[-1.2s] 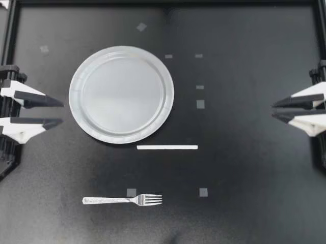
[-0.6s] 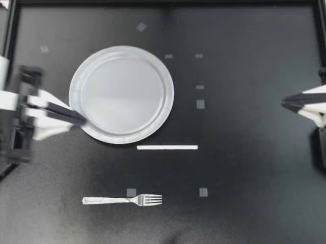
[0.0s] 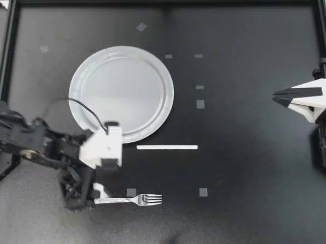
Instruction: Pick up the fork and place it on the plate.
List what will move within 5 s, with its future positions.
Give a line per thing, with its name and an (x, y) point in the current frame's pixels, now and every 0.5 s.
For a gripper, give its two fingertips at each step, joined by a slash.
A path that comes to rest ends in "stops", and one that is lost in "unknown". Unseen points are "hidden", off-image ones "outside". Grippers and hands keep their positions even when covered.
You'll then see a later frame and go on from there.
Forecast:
silver metal fork: (122, 200) (122, 200) (122, 200) (123, 200) (143, 184) (183, 144) (201, 114) (201, 114) (200, 114) (205, 113) (204, 113)
robot's left gripper: (110, 169)/(109, 200) (124, 191)/(123, 219) (129, 191)/(129, 218) (127, 194)/(127, 210) (136, 202)/(136, 204) (174, 135)/(174, 137) (201, 114)/(201, 116) (201, 114)/(201, 116) (201, 116)/(201, 118) (203, 116)/(203, 118) (205, 97)/(206, 147)
robot's right gripper: (280, 95)/(280, 95) (279, 99)/(279, 99) (280, 99)/(280, 99) (280, 99)/(280, 99) (280, 99)/(280, 99) (278, 114)/(276, 79) (232, 130)/(228, 96) (195, 150)/(191, 115) (193, 137)/(192, 128) stops

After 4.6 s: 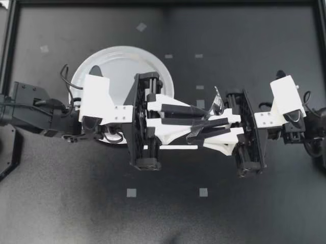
silver metal fork: (206, 113) (203, 113) (201, 112) (196, 112) (185, 115) (180, 121) (183, 128) (182, 130) (180, 133) (177, 134) (177, 134)
robot's left gripper: (205, 115)/(205, 122) (197, 95)/(198, 146) (125, 84)/(123, 135) (122, 85)/(120, 134) (122, 87)/(121, 136) (114, 89)/(111, 137) (109, 89)/(106, 137) (108, 93)/(104, 140) (98, 92)/(94, 140) (94, 95)/(88, 144) (94, 95)/(88, 144)
robot's right gripper: (192, 135)/(192, 130) (194, 134)/(193, 129) (236, 130)/(236, 125) (217, 130)/(218, 126) (216, 131)/(218, 127) (203, 137)/(205, 134) (207, 145)/(210, 141) (203, 146)/(206, 143) (200, 150)/(207, 142) (197, 156)/(211, 140) (186, 148)/(199, 130)

